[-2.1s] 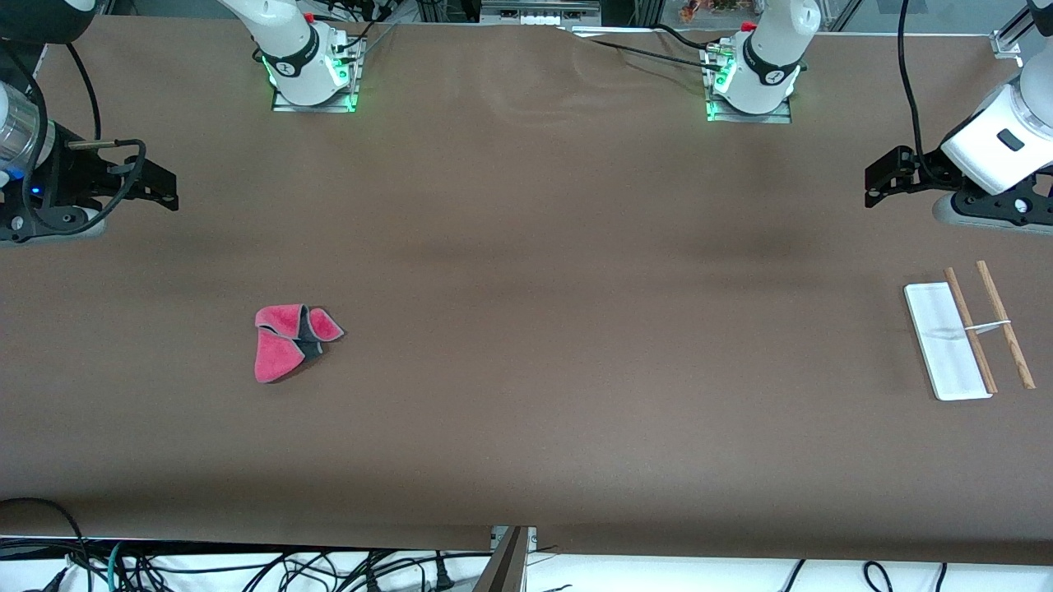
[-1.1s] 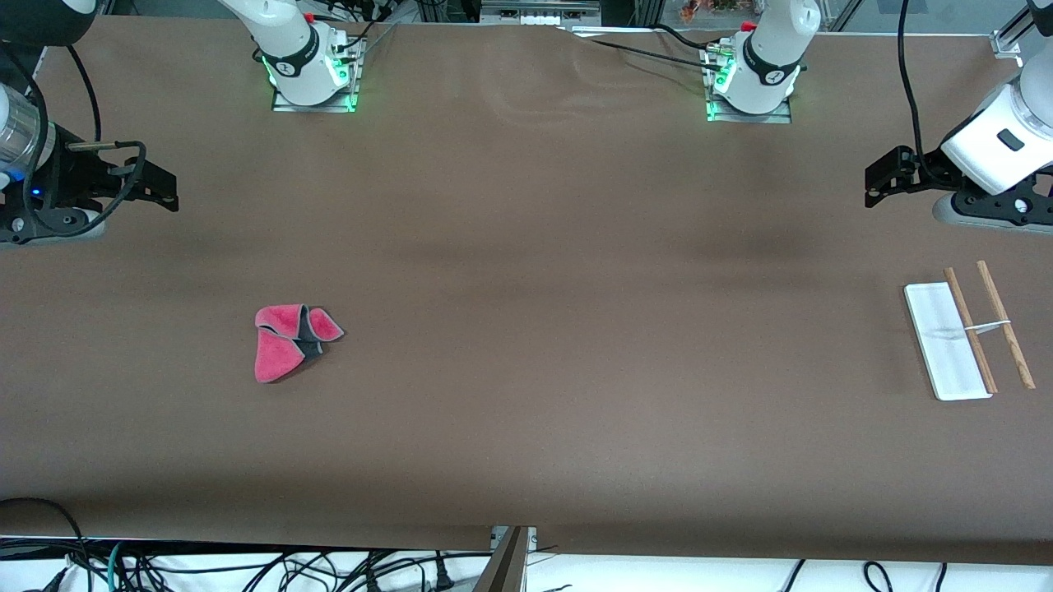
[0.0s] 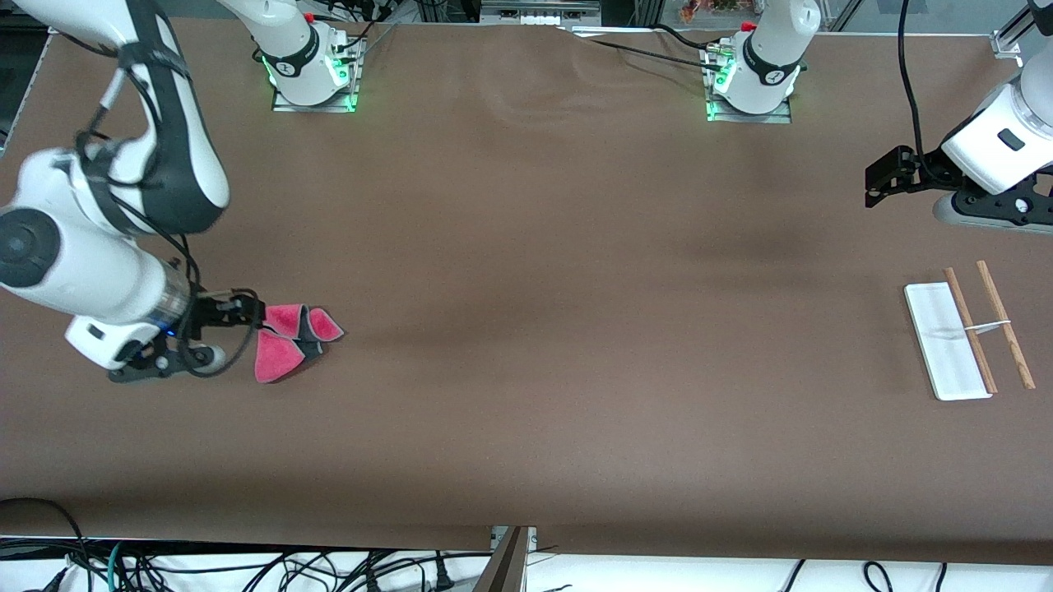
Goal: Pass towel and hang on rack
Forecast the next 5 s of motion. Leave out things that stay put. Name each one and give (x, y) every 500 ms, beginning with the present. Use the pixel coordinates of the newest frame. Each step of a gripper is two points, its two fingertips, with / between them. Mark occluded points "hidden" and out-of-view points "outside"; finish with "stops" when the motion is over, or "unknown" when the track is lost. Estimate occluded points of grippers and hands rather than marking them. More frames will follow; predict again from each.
pink and grey towel: (293, 339) (293, 339) (293, 339) (293, 339) (293, 339) (293, 339) (293, 339) (302, 345) (326, 365) (399, 360) (499, 311)
robot's right gripper: (202, 335)/(258, 325) (268, 362)/(316, 350) (273, 366)/(319, 353) (273, 368)/(318, 353) (277, 367)/(312, 354) (281, 366)/(308, 354) (287, 364)/(301, 357) (290, 364)/(291, 364) (290, 373)/(291, 372) (411, 336)/(412, 335) (514, 285)/(515, 284)

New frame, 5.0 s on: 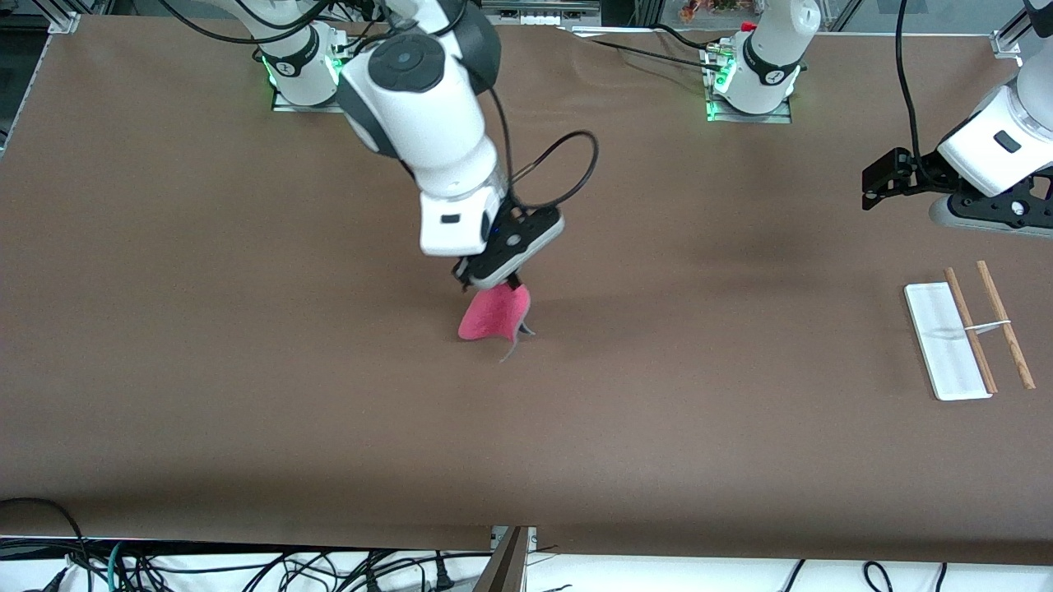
pink and grey towel: (497, 312) (563, 283) (551, 302) (564, 276) (578, 262) (581, 263) (585, 257) (582, 260) (584, 254) (586, 260) (612, 289)
robot's left gripper: (867, 203)/(937, 212) (843, 210)/(911, 221) (774, 234)/(834, 250) (698, 253)/(743, 290) (663, 267)/(687, 316) (662, 297)/(676, 348) (656, 284)/(668, 336) (620, 268)/(624, 320) (603, 273)/(607, 323) (605, 298)/(606, 310) (630, 310)/(630, 312)
robot's right gripper: (510, 287)/(511, 286) (555, 258)/(556, 257) (565, 260)/(566, 259) (576, 240)/(577, 239) (590, 220)/(591, 219) (597, 216)/(598, 215) stops

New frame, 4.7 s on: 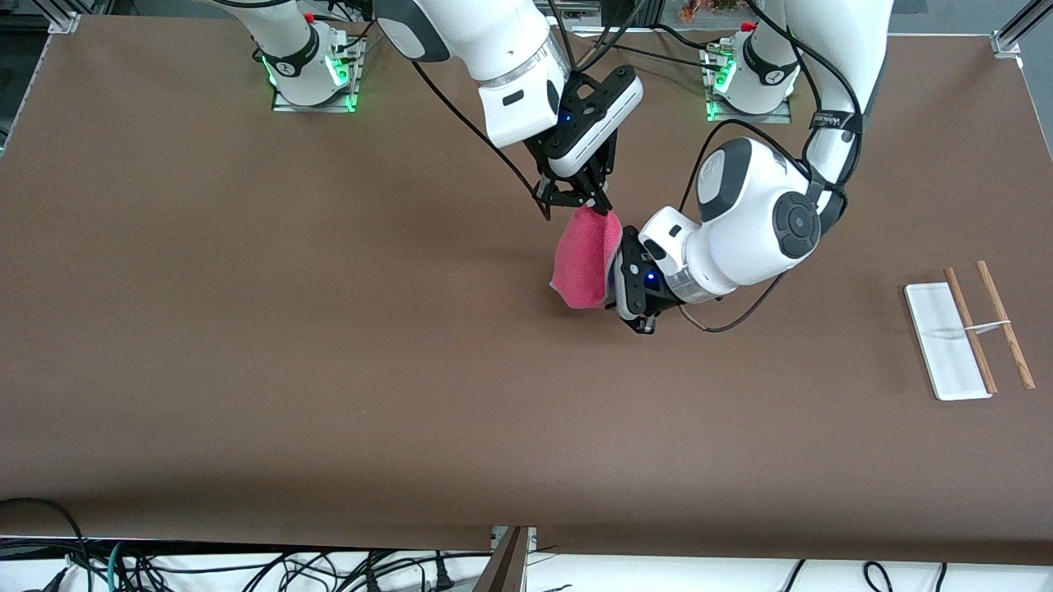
pink and grey towel: (587, 261) (628, 306) (681, 316) (772, 313) (899, 311) (965, 316) (984, 317) (990, 315) (985, 313) (977, 315) (974, 317)
robot's left gripper: (610, 306)/(610, 307) (645, 310)/(645, 312) (693, 309)/(694, 311) (831, 313)/(832, 315) (950, 300)/(951, 302) (1006, 309)/(1007, 311) outside outside outside outside outside
robot's right gripper: (603, 213)/(604, 212) (596, 221)/(606, 210) (550, 251)/(595, 206) (460, 294)/(513, 255) (369, 309)/(428, 285) (191, 312)/(257, 307) (71, 262)/(141, 272) (62, 215)/(130, 220) (65, 200)/(133, 200) (75, 207)/(142, 205) (75, 209)/(142, 208)

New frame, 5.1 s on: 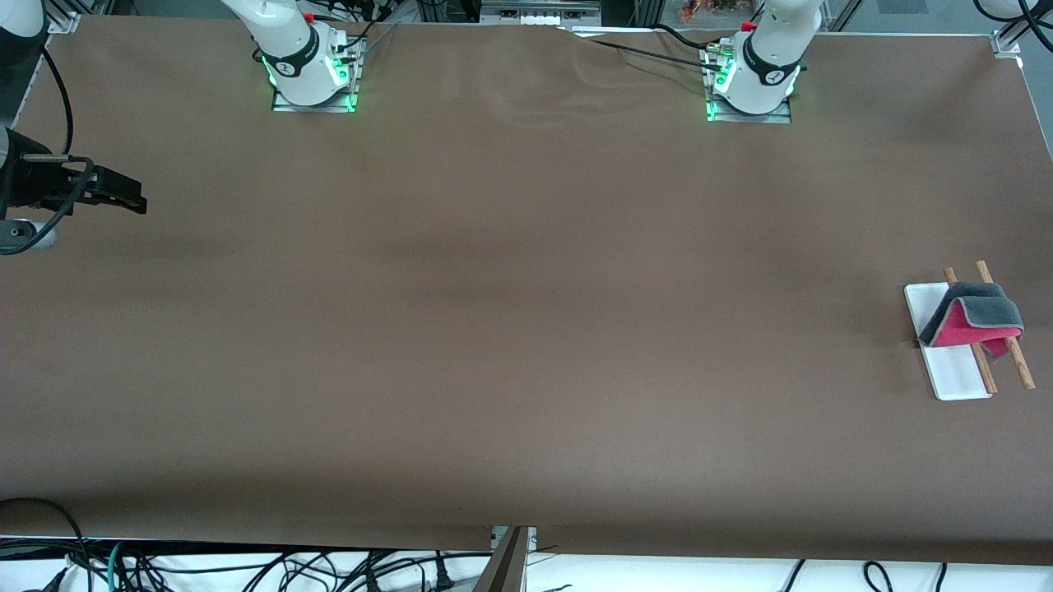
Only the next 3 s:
robot's left gripper: outside outside outside (1004, 223)/outside (949, 159)/(1017, 181) (932, 166)/(996, 176) (967, 183)/(1028, 188)

